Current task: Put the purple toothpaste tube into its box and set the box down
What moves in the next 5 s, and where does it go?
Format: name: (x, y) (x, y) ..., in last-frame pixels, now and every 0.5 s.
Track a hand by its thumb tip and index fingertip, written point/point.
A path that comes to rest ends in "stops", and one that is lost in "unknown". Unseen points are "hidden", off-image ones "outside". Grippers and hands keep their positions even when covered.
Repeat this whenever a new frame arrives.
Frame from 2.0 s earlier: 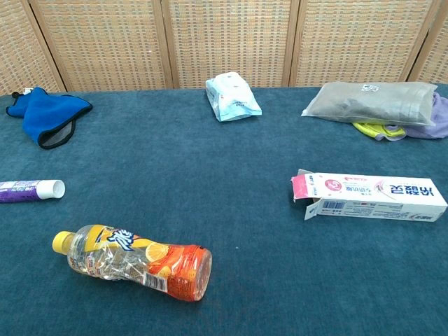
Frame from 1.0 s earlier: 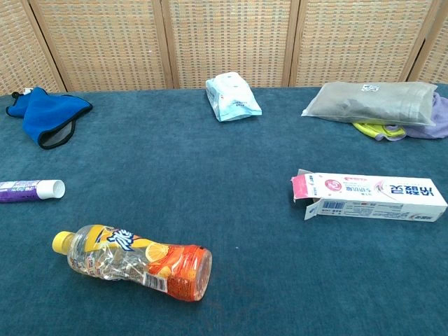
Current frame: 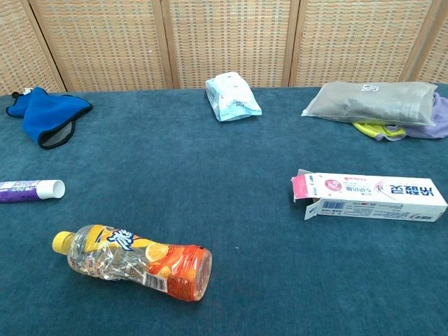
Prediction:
purple toothpaste tube: (29, 191) (29, 191) (29, 191) (29, 191) (29, 191) (29, 191) (29, 191) (30, 190) (32, 184) (34, 170) (34, 140)
left robot hand: outside outside outside outside (0, 207)/(12, 165) (0, 212)/(14, 175) (1, 208)/(23, 179) (5, 203)/(22, 184) (9, 194)/(20, 178) (14, 179)/(20, 163) (11, 152)/(14, 135)

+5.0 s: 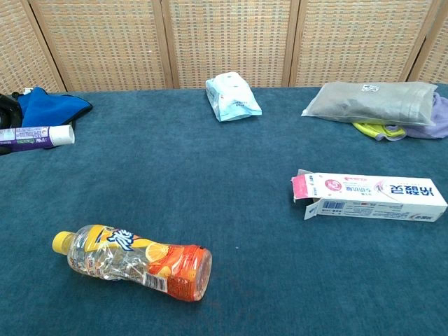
purple toothpaste tube: (34, 138) (32, 114) (33, 116) (34, 118) (33, 123) (35, 119) (45, 111) (68, 107) (75, 106) (91, 114) (103, 124)
white and pink toothpaste box: (371, 196) (371, 196) (371, 196) (371, 196) (371, 196) (372, 194) (353, 176) (320, 165) (301, 164) (284, 159) (277, 154)
left robot hand: (10, 150)/(13, 133) (1, 127)/(5, 108) (2, 128)/(7, 109) (3, 130)/(9, 111) (3, 133)/(8, 115) (8, 129)/(11, 111) (27, 123)/(31, 104) (56, 116)/(65, 96) (66, 114)/(78, 94) (82, 122)/(94, 102) (95, 134)/(108, 113)
right robot hand: outside (447, 188)/(425, 104) (395, 205)/(365, 133) (367, 218)/(342, 160) (362, 224)/(346, 176) (356, 211)/(351, 174) (337, 197)/(331, 155) (307, 187)/(300, 144) (289, 186)/(282, 142) (271, 181)/(267, 137) (265, 175)/(262, 132)

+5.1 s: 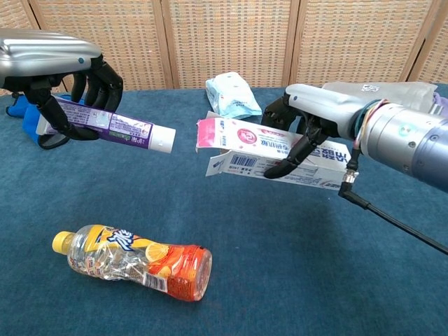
purple toothpaste tube: (106, 126) (127, 130) (137, 127) (135, 122) (126, 128) (140, 117) (143, 118) (158, 124) (170, 124) (187, 128) (196, 133)
left robot hand: (97, 136)/(110, 115) (119, 139)/(129, 118) (130, 136)/(139, 115) (129, 132)/(138, 110) (122, 139)/(130, 117) (137, 129)/(143, 108) (139, 130)/(144, 108) (151, 135)/(156, 113) (162, 136)/(165, 113) (181, 139)/(185, 116) (189, 144)/(193, 119)
right robot hand: (265, 174)/(261, 131) (266, 178)/(263, 133) (263, 179)/(260, 134) (264, 179)/(261, 135) (265, 178)/(262, 133) (263, 180)/(261, 135) (264, 182)/(261, 136) (261, 181)/(258, 135) (258, 178)/(255, 131) (257, 174)/(253, 127) (257, 171)/(253, 124)

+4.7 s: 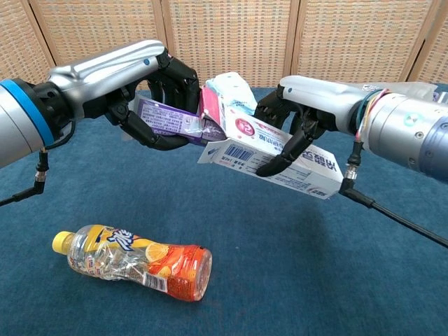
purple toothpaste tube: (193, 129) (198, 135) (205, 134) (208, 137) (225, 121) (273, 86) (345, 64) hidden hidden hidden hidden
white and pink toothpaste box: (270, 150) (273, 147) (276, 140) (286, 130) (298, 124) (336, 111) (384, 92) (405, 99) (416, 119) (432, 159) (415, 209)
left robot hand: (188, 141)/(192, 118) (190, 146)/(194, 120) (189, 139)/(206, 98) (188, 131)/(210, 78) (184, 119)/(208, 76) (171, 87)/(198, 44) (147, 65)/(171, 21) (113, 73)/(137, 31) (77, 90)/(101, 51) (44, 102)/(68, 63) (27, 111)/(51, 72)
right robot hand: (257, 173)/(253, 126) (257, 170)/(253, 123) (256, 165)/(253, 118) (261, 150)/(265, 107) (275, 140)/(286, 101) (311, 115)/(325, 89) (362, 89)/(375, 75) (393, 108)/(404, 85) (419, 148)/(430, 110) outside (445, 237)/(421, 163)

